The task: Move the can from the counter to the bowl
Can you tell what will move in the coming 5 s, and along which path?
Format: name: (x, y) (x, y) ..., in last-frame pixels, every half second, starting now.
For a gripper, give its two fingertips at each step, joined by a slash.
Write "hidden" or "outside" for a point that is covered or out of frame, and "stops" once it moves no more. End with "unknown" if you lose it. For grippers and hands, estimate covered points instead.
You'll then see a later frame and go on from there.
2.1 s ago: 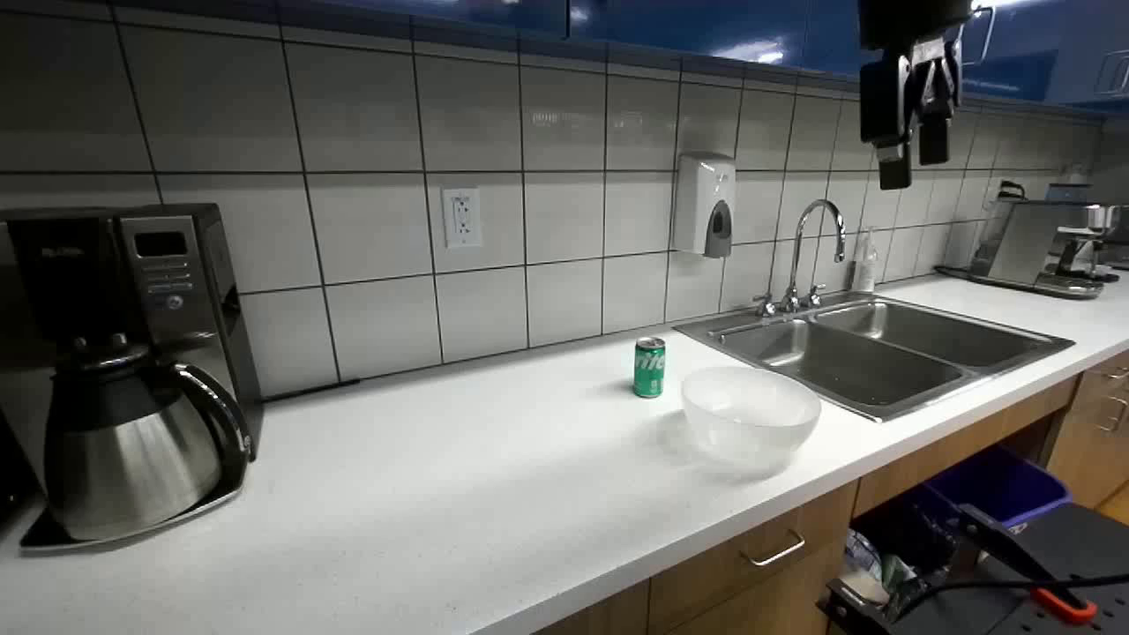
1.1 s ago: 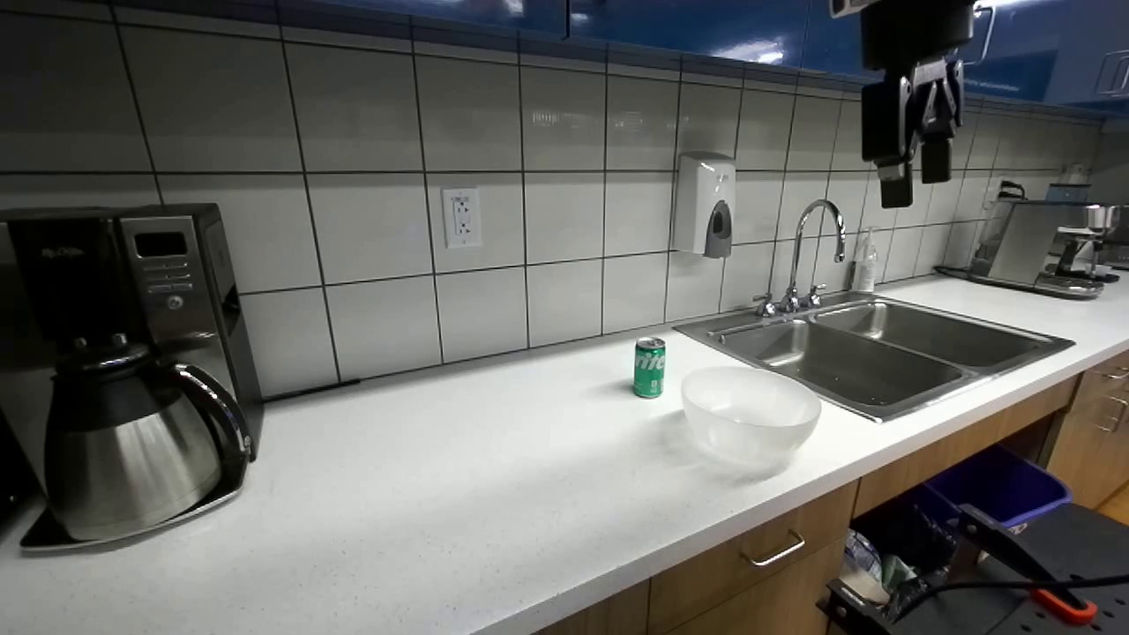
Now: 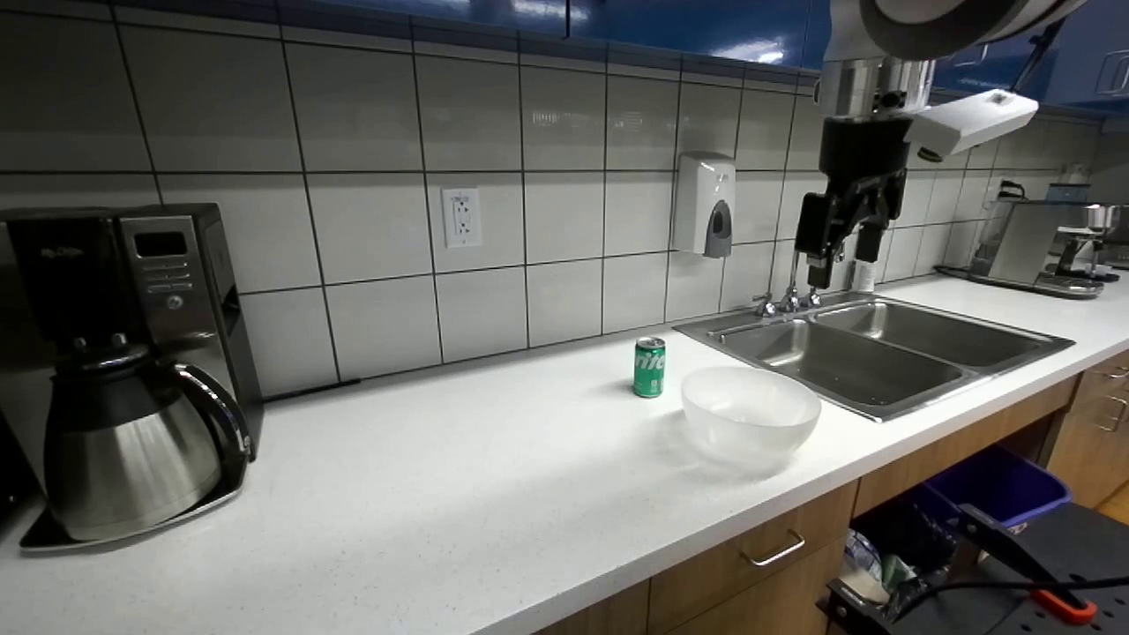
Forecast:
gripper: (861, 259)/(821, 285) (846, 302)/(803, 327) (813, 313)/(770, 335) (766, 319)/(724, 339) (731, 333)/(689, 349) (714, 338)/(673, 352) (698, 343)/(657, 355) (686, 353)/(646, 364) (684, 361)/(645, 372) (674, 357)/(638, 368) (667, 361)/(642, 368)

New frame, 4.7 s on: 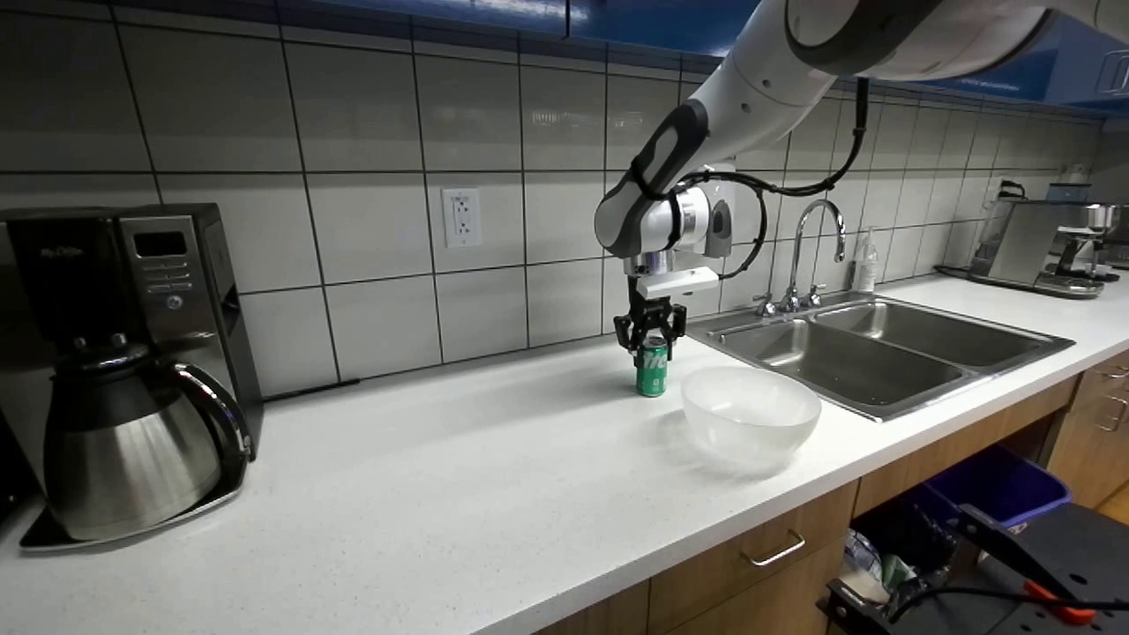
green soda can: (651, 367) (655, 361) (661, 351) (672, 331) (685, 320) (708, 321) (729, 338) (749, 355) (752, 367) (749, 378) (743, 393)
gripper: (667, 360)/(641, 368) (667, 360)/(642, 368) (677, 344)/(652, 352) (687, 324)/(662, 331) (699, 313)/(673, 320) (727, 311)/(701, 319) (754, 332)/(728, 342) (767, 345)/(741, 357) (777, 365)/(752, 377) (778, 376)/(752, 388) (758, 383)/(731, 394)

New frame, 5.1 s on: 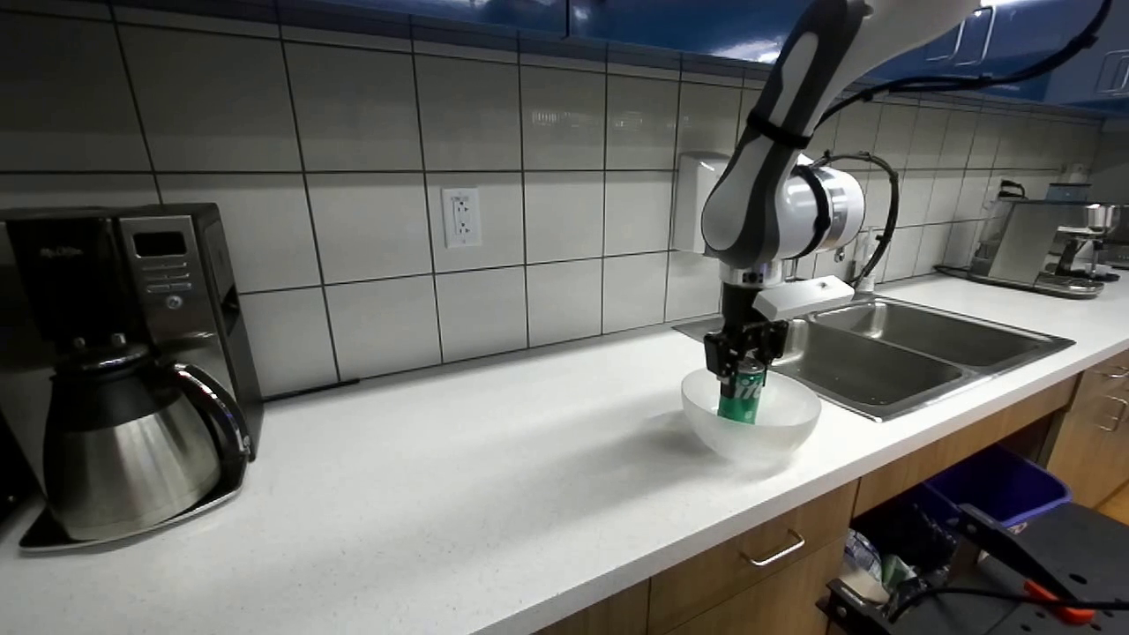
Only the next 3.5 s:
gripper: (756, 386)/(730, 397) (752, 401)/(726, 412) (752, 395)/(721, 408) (748, 370)/(710, 386) (751, 338)/(713, 353) (754, 321)/(715, 336) (761, 300)/(723, 315) (782, 271)/(744, 286)

